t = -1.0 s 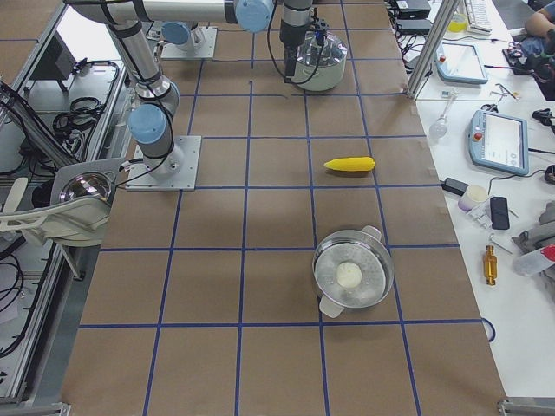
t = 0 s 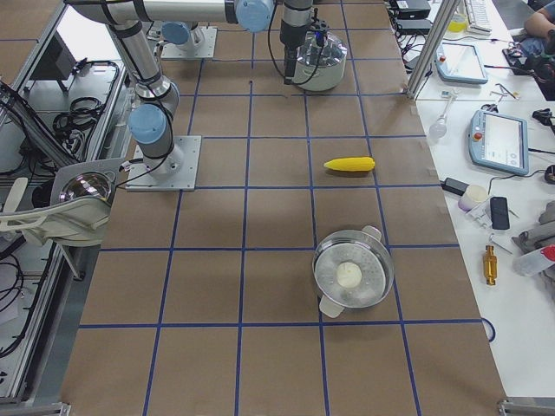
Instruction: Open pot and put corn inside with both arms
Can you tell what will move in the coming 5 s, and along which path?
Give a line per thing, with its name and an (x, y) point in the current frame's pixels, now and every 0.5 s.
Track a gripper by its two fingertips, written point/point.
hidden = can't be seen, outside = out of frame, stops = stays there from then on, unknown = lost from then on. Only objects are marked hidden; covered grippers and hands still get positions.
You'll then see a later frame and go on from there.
glass pot lid: (318, 48) (318, 48) (318, 48) (318, 48) (318, 48) (318, 48) (318, 48) hidden hidden (320, 34) (316, 30)
right gripper: (288, 84)/(288, 80) (289, 84)/(289, 80) (289, 84)/(289, 80) (290, 84)/(290, 80) (292, 84)/(292, 79) (294, 83)/(294, 79) (296, 82)/(296, 78) (312, 100)/(312, 95) (330, 119)/(330, 113) (344, 139)/(344, 133) (350, 152)/(350, 144)
left gripper: outside outside outside outside outside outside (323, 40)/(323, 33) (322, 40)/(322, 34) (321, 41)/(321, 35) (324, 32)/(324, 27) (321, 25)/(321, 20)

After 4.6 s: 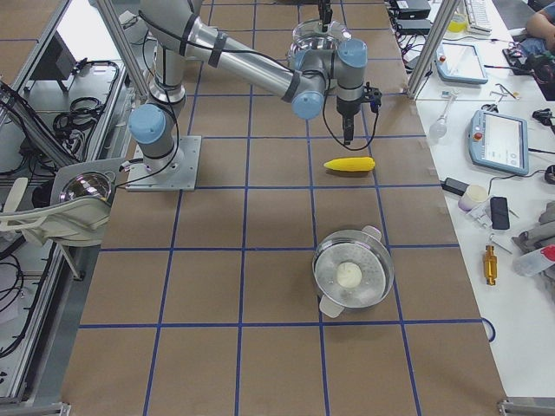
yellow corn cob: (350, 164) (350, 164) (350, 164) (350, 160) (346, 120) (342, 80) (337, 50) (330, 55) (322, 61) stops
glass pot lid: (320, 34) (315, 28) (309, 23) (304, 18) (303, 21) (302, 23) (302, 25) stops
right gripper: (348, 145)/(348, 138) (351, 154)/(350, 146) (354, 163)/(353, 154) (356, 167)/(355, 157) (352, 127)/(351, 117) (348, 86)/(347, 77) (343, 55)/(342, 46) (336, 55)/(335, 47) (330, 56)/(329, 48) (327, 60)/(327, 53) (328, 67)/(328, 59)
left gripper: (325, 29)/(325, 23) (319, 24)/(319, 19) (313, 19)/(313, 14) (307, 15)/(307, 11) (306, 17)/(306, 12) (304, 19)/(304, 14) (304, 20)/(304, 16) outside outside outside outside

